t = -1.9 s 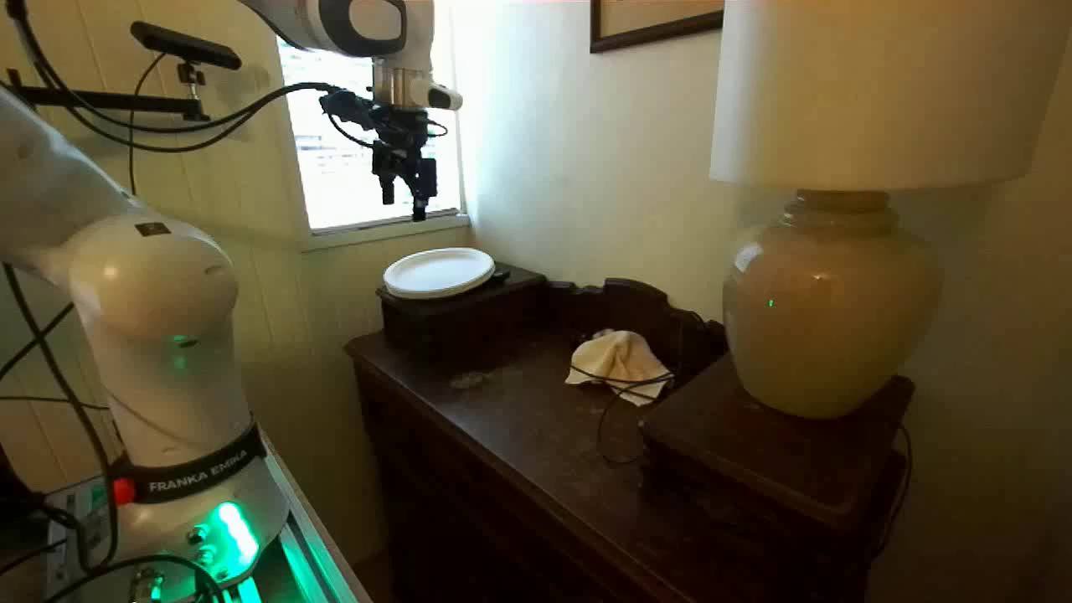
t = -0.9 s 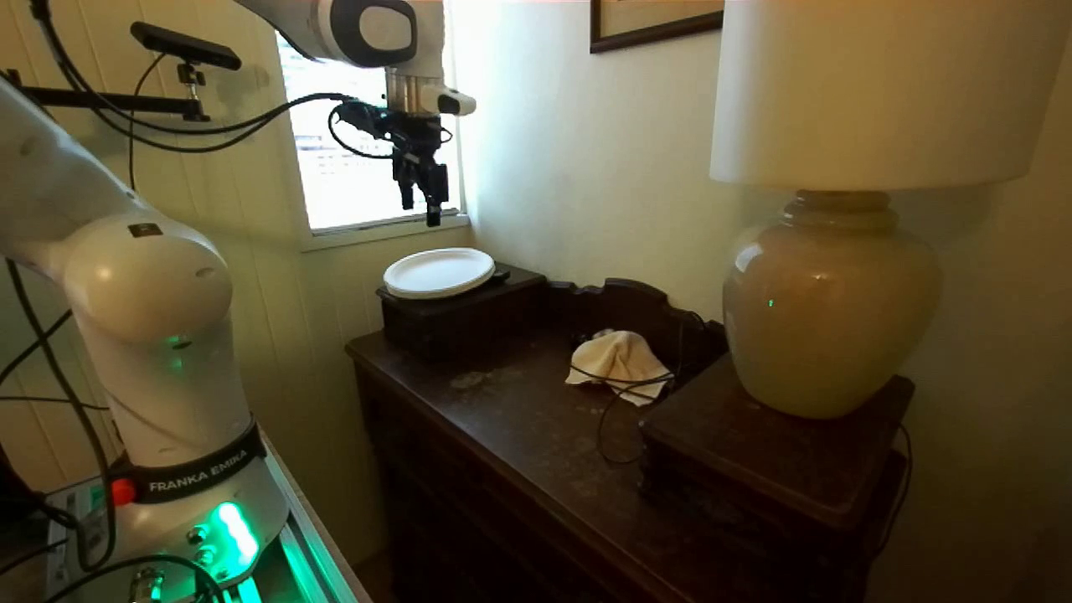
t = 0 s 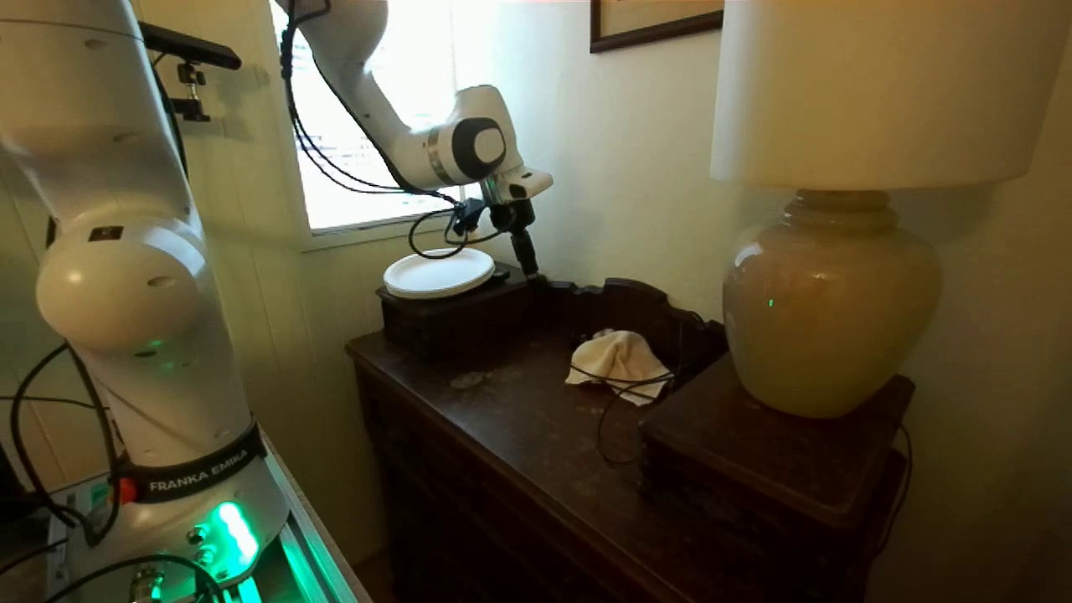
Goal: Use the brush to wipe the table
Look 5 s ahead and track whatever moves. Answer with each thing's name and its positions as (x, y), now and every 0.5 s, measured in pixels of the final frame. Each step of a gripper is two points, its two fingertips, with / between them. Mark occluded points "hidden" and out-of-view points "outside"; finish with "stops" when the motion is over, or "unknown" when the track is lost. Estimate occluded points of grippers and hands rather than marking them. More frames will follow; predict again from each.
brush with black handle and pale bristles: (588, 340) (588, 340) (588, 340) (588, 340) (588, 340) (588, 340) (588, 340) (587, 330) (561, 305) (535, 297) (494, 312)
gripper: (537, 288)/(531, 272) (548, 294)/(543, 278) (556, 304)/(553, 287) (568, 329)/(567, 310) (574, 339)/(573, 319) (578, 348)/(578, 328) (582, 349)/(581, 334) (580, 342)/(579, 334) (548, 309)/(550, 300) (518, 296)/(524, 286) (478, 304)/(489, 295)

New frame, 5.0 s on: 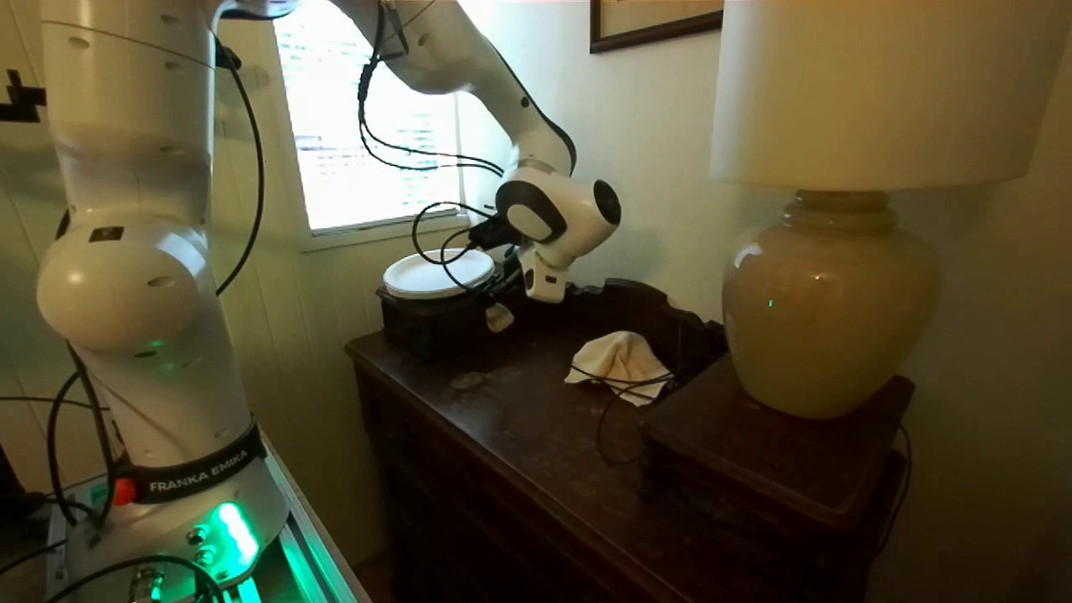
brush with black handle and pale bristles: (494, 312) (475, 343) (464, 348) (437, 342) (422, 352) (421, 358) (397, 355) (422, 375) (444, 371) (435, 377) (419, 388)
gripper: (478, 304)/(489, 295) (452, 335)/(465, 328) (448, 338)/(461, 332) (423, 328)/(436, 321) (408, 341)/(419, 333) (408, 348)/(418, 341) (389, 346)/(398, 338) (411, 367)/(420, 359) (440, 361)/(449, 351) (418, 365)/(427, 357) (407, 382)/(417, 375)

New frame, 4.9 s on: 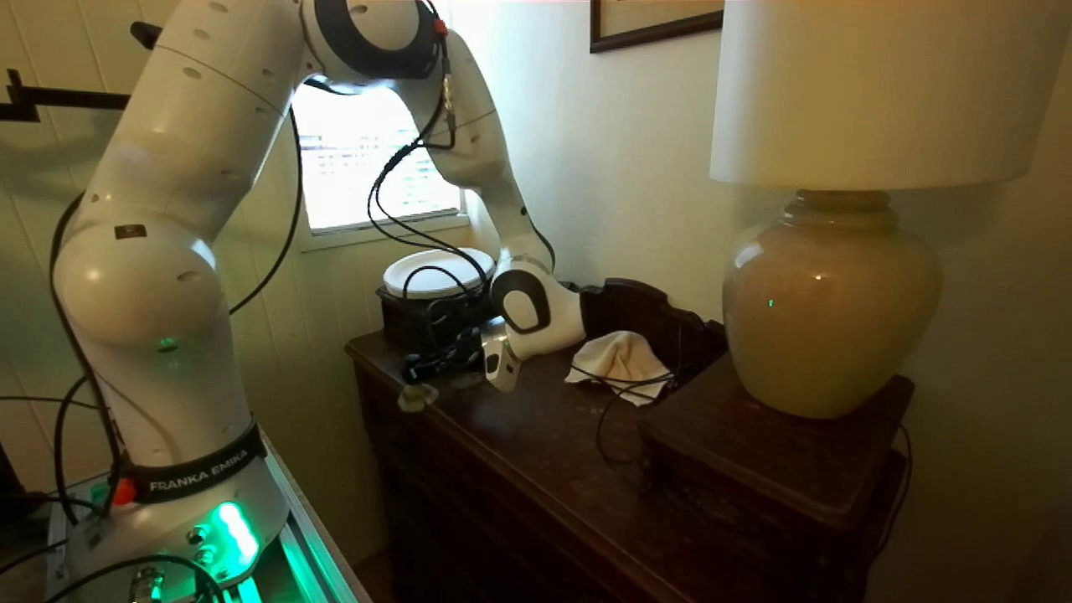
brush with black handle and pale bristles: (415, 389) (431, 386) (467, 375) (458, 382) (442, 404) (470, 402) (501, 394) (534, 374) (543, 360) (528, 368) (512, 374)
gripper: (403, 378)/(413, 371) (420, 379)/(431, 372) (456, 371)/(469, 363) (447, 377)/(459, 370) (430, 395)/(442, 390) (448, 399)/(463, 394) (490, 387)/(505, 380) (518, 370)/(530, 358) (530, 350)/(539, 335) (508, 369)/(516, 354) (483, 381)/(491, 366)

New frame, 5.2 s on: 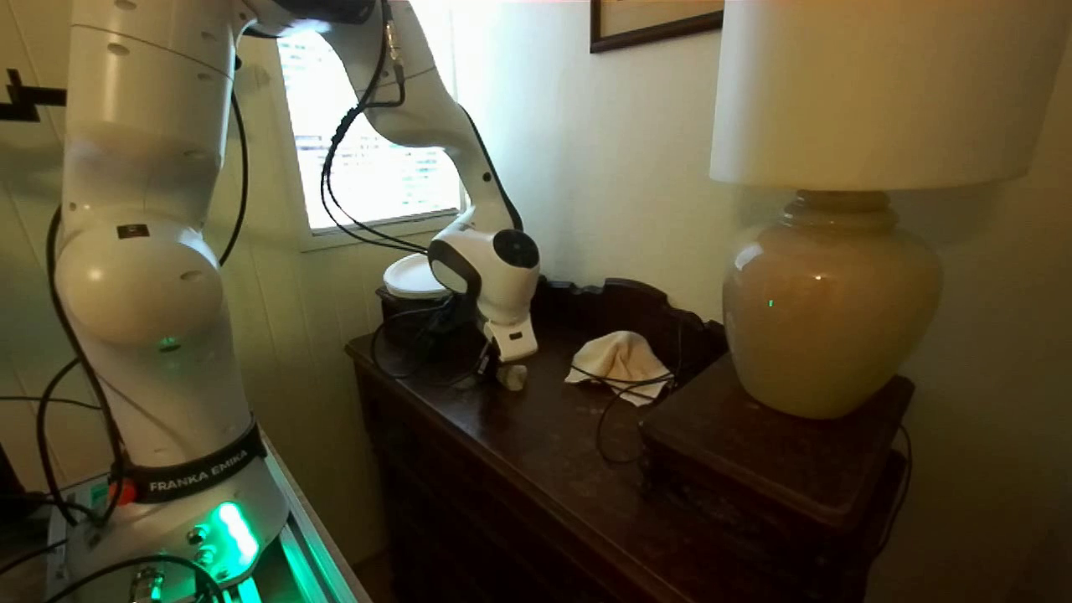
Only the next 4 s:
brush with black handle and pale bristles: (507, 373) (506, 370) (505, 367) (507, 368) (524, 352) (529, 330) stops
gripper: (483, 380)/(491, 366) (486, 376)/(492, 361) (486, 373)/(487, 360) (490, 379)/(489, 366) (514, 365)/(505, 356) (519, 345)/(509, 337) (524, 347)/(509, 336) (527, 344)/(508, 329) (526, 339)/(504, 319)

